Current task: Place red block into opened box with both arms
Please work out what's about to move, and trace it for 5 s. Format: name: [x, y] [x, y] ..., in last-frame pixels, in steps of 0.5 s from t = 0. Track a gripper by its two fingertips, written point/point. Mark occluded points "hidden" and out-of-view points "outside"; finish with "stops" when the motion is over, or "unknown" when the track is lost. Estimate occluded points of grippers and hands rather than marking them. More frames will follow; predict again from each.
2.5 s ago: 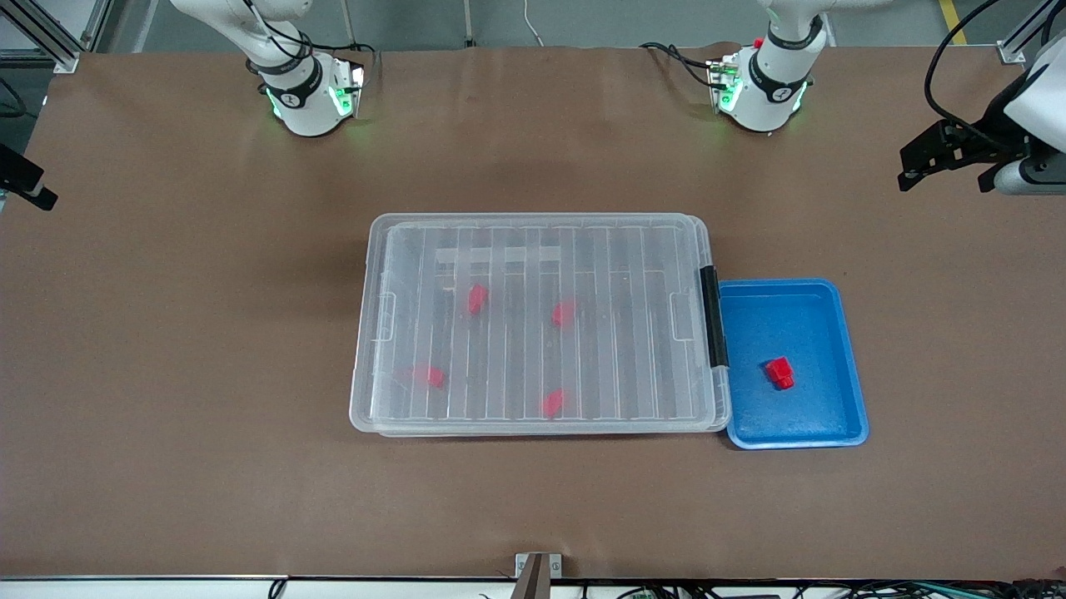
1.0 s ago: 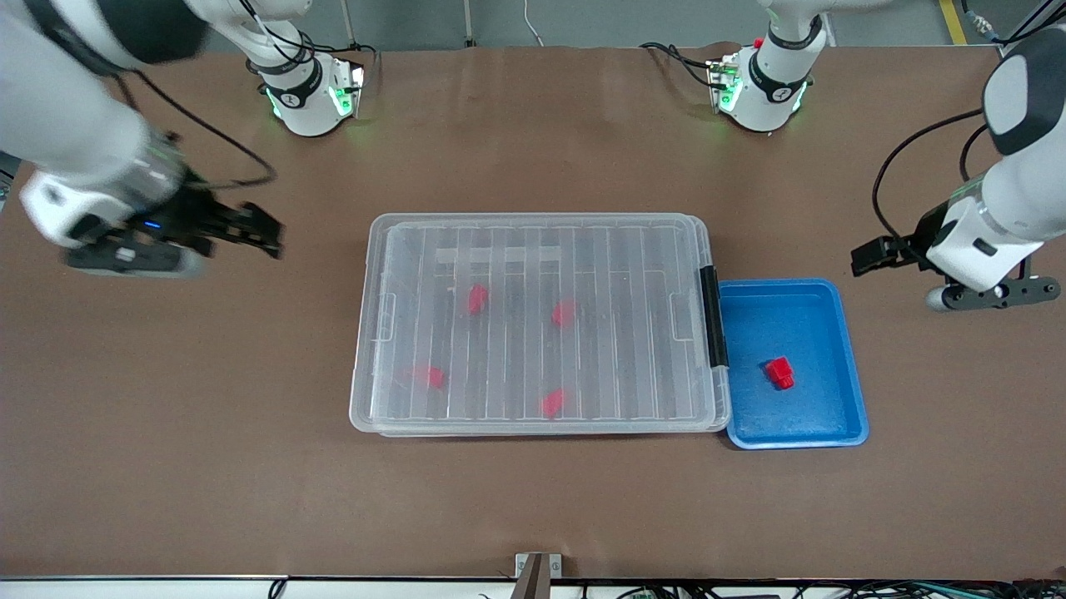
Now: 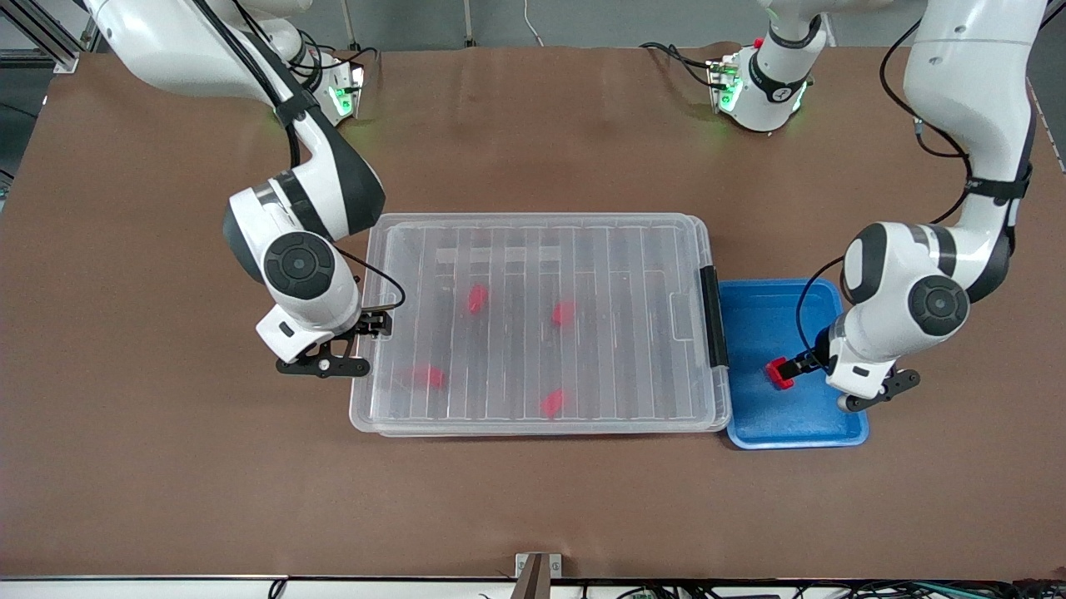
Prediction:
red block: [779, 373] [782, 376] [785, 378] [784, 377] [745, 342] [706, 308] [663, 319] hidden hidden hidden hidden
clear plastic box lid: [536, 321] [522, 322] [509, 322] [493, 323] [466, 324] [439, 324] [431, 324] stops
robot's left gripper: [786, 373]/[827, 354] [771, 375]/[805, 358] [774, 372]/[788, 364] [779, 377]/[793, 368] [780, 336]/[797, 327] [693, 299]/[711, 291] [647, 310]/[664, 302] [626, 314]/[642, 307] [629, 316]/[645, 311] stops
robot's right gripper: [319, 330]/[373, 332] [312, 336]/[366, 337] [299, 339]/[353, 340] [275, 344]/[330, 343] [248, 348]/[304, 345] [219, 353]/[276, 347] [204, 356]/[263, 350] [144, 312]/[214, 314] [13, 208]/[77, 224] outside/[44, 202] outside/[13, 210]

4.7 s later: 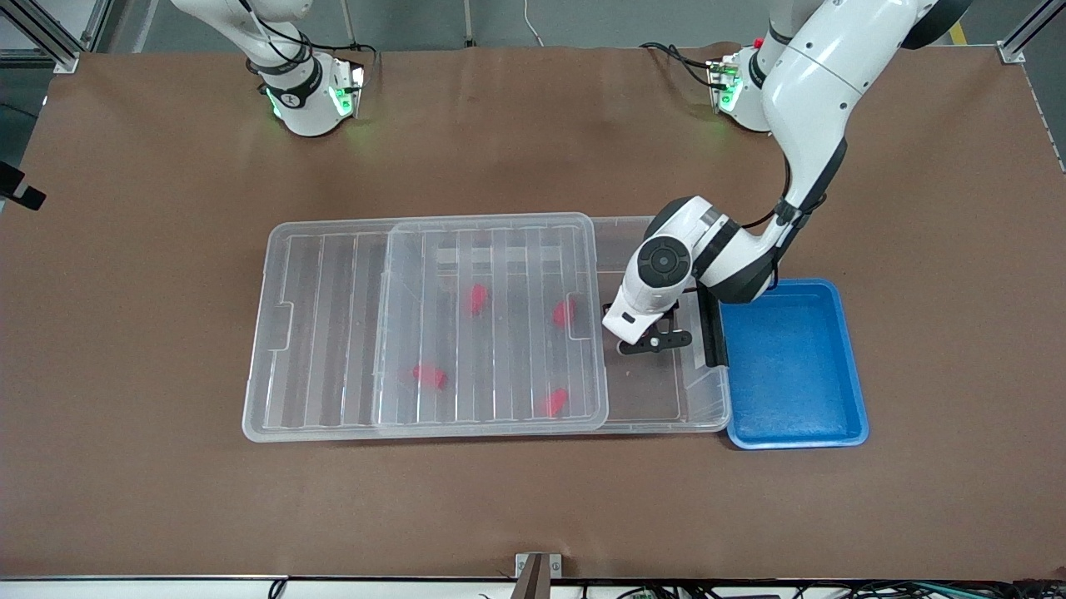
clear plastic box lid: [428, 324] [428, 324] [428, 324] [428, 324] [428, 324] [428, 324] [428, 324] [429, 324] [442, 324] [476, 322] [504, 321]
robot's left gripper: [627, 319]/[643, 316] [620, 323]/[652, 317] [624, 325]/[668, 317] [626, 322]/[672, 314] [689, 322]/[748, 314] [810, 302]/[879, 297] [858, 243]/[934, 237] [915, 190]/[993, 191] [893, 168]/[969, 169] stops
robot's right gripper: outside/[38, 203] outside/[12, 210] outside/[20, 209] outside/[27, 210] outside/[47, 219] [107, 319]/[140, 315] [204, 333]/[207, 332] [245, 329]/[248, 328] [270, 326]/[273, 325] [303, 322]/[306, 322] [337, 320]/[340, 319]

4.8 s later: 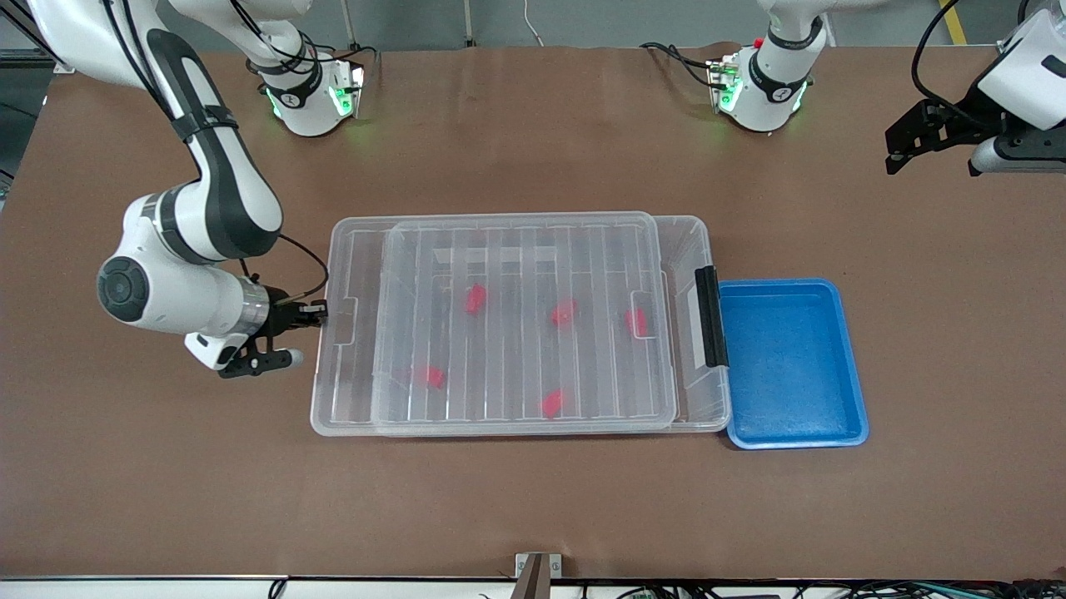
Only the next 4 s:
clear plastic box lid: [495, 321] [514, 321] [519, 321] stops
robot's right gripper: [324, 320]/[327, 320] [343, 322]/[346, 322] [348, 325]/[351, 324] [348, 325]/[351, 324] [352, 325]/[356, 324] [310, 330]/[336, 325] [132, 307]/[189, 307] [34, 191]/[99, 199] outside/[50, 190]

